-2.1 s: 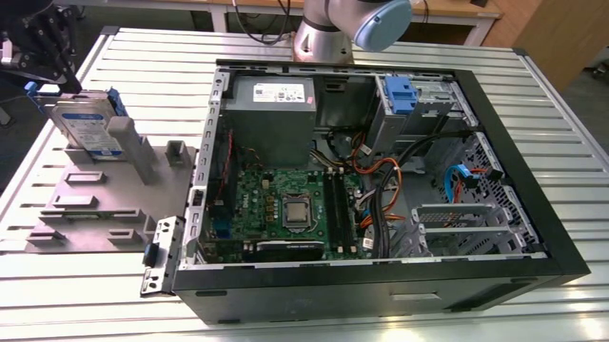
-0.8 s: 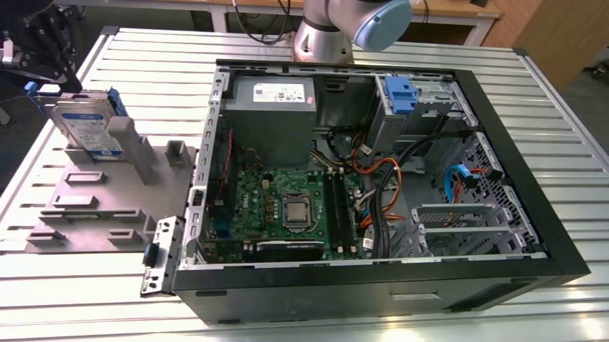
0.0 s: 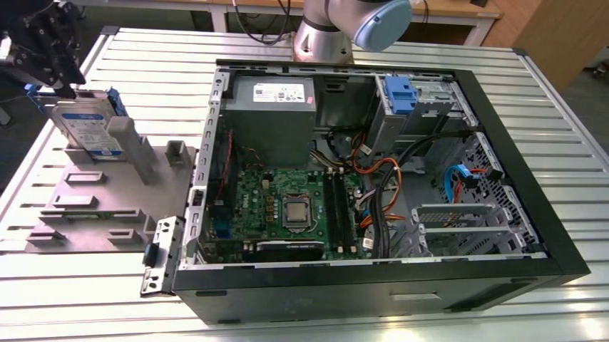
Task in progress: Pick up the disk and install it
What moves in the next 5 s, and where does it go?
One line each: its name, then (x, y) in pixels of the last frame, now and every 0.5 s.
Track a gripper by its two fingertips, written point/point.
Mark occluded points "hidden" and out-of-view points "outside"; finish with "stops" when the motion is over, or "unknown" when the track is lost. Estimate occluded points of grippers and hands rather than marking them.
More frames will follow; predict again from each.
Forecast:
black robot gripper: (71, 98)/(82, 84) (68, 102)/(84, 78) (66, 104)/(86, 75) (67, 103)/(87, 74) (69, 104)/(88, 75) (70, 105)/(88, 77) (70, 105)/(88, 77) (71, 107)/(89, 78) (72, 110)/(90, 80) stops

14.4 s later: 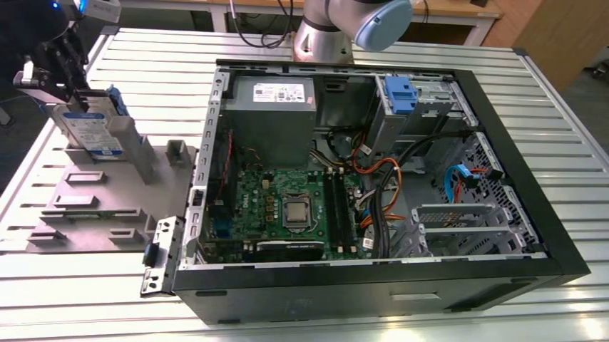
hard disk in blue caddy: (89, 123) (89, 123) (89, 123) (89, 123) (89, 121) (89, 120) (88, 120) (88, 118) (84, 111) (78, 100) (71, 88)
black robot gripper: (82, 111)/(88, 100) (82, 111)/(88, 100) (82, 111)/(88, 100) (82, 111)/(88, 99) (82, 109)/(88, 98) (80, 108)/(87, 96) (80, 107)/(87, 96) (79, 106)/(86, 94) (73, 97)/(80, 85) (65, 85)/(72, 73) (56, 71)/(63, 60)

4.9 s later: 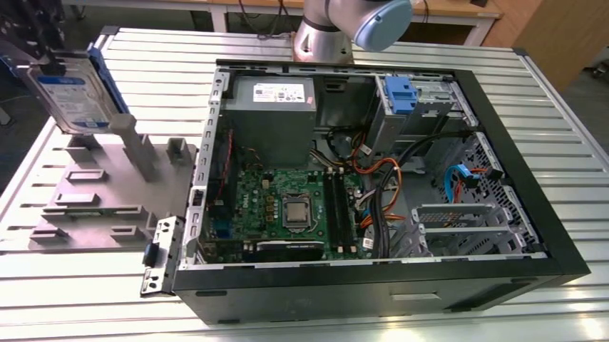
hard disk in blue caddy: (72, 90) (64, 77) (56, 65) (49, 53) (44, 41) (38, 30) (32, 19) (40, 19) (47, 20) (54, 20) (63, 20)
black robot gripper: (58, 74)/(66, 63) (47, 58)/(55, 47) (36, 43)/(44, 32) (29, 33)/(37, 23) outside outside outside outside outside outside outside

